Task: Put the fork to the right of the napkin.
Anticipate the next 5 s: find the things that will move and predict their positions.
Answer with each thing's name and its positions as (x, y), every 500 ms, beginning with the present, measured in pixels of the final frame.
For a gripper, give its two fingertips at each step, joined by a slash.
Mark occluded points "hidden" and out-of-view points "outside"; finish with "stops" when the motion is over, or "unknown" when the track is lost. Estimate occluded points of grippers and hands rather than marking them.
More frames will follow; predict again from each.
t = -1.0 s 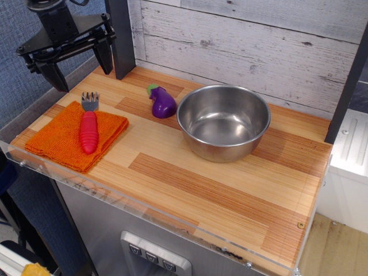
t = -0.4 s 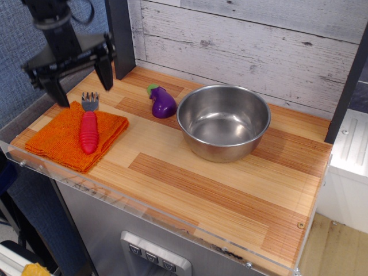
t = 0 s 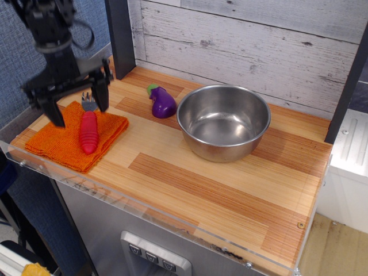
red-handled fork: (89, 124) (89, 124) (89, 124) (86, 125) (84, 125) (86, 125) (86, 125) (80, 125) (67, 116) (59, 95) (85, 89)
black robot gripper: (61, 126)/(104, 111) (63, 141)/(106, 127) (66, 146)/(101, 135) (73, 144)/(93, 138) (71, 145)/(90, 140) (65, 151)/(98, 140) (70, 152)/(103, 141) (73, 151)/(97, 144) (60, 143)/(85, 135) (52, 124)/(77, 114) (74, 118)/(101, 109)

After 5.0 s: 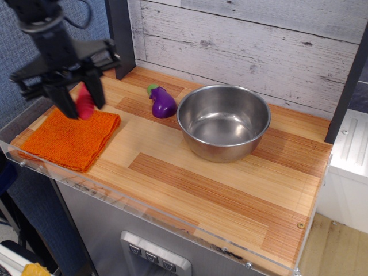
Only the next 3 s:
red-handled fork: (85, 89) (121, 141) (135, 157) (133, 161) stops
black robot gripper: (74, 118)/(101, 109) (108, 176)/(136, 168) (127, 192)/(153, 184) (124, 195)/(151, 185) (116, 193)/(154, 177) (96, 180)/(140, 162) (69, 162)/(119, 141)

